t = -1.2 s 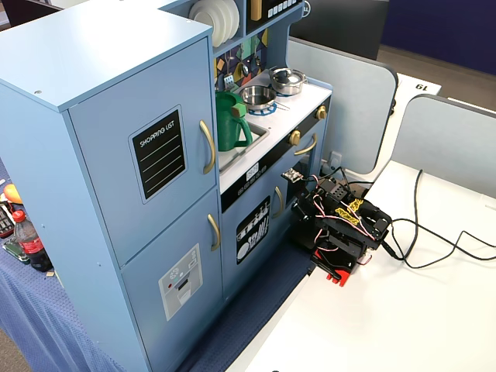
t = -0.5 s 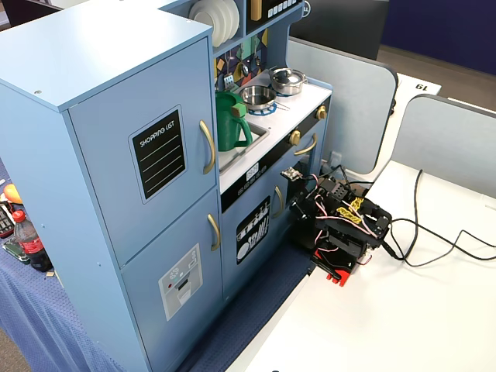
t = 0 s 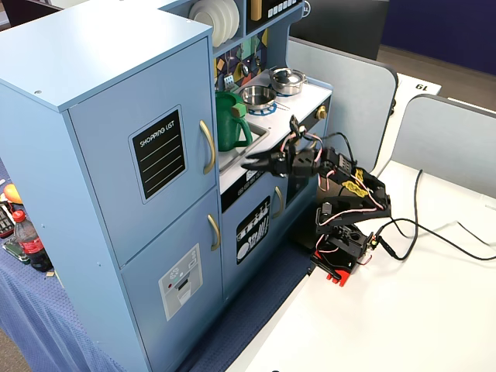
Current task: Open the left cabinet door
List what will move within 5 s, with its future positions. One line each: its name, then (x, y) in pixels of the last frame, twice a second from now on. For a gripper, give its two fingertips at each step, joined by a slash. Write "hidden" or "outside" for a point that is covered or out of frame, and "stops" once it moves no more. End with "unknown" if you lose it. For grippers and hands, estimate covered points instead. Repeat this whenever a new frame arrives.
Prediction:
blue cabinet door with shopping list: (152, 148) (153, 149) (154, 149) (159, 152) (164, 155) (166, 157) (178, 172) (184, 181) stops
black robot gripper: (241, 166)/(245, 157) (229, 167)/(232, 157) (218, 169)/(219, 156) (228, 172)/(226, 157) (243, 159)/(239, 149) (232, 160)/(230, 154) (243, 185)/(241, 179) (266, 209)/(263, 204) (284, 223)/(282, 219) (292, 227)/(290, 223) (293, 227)/(290, 223)

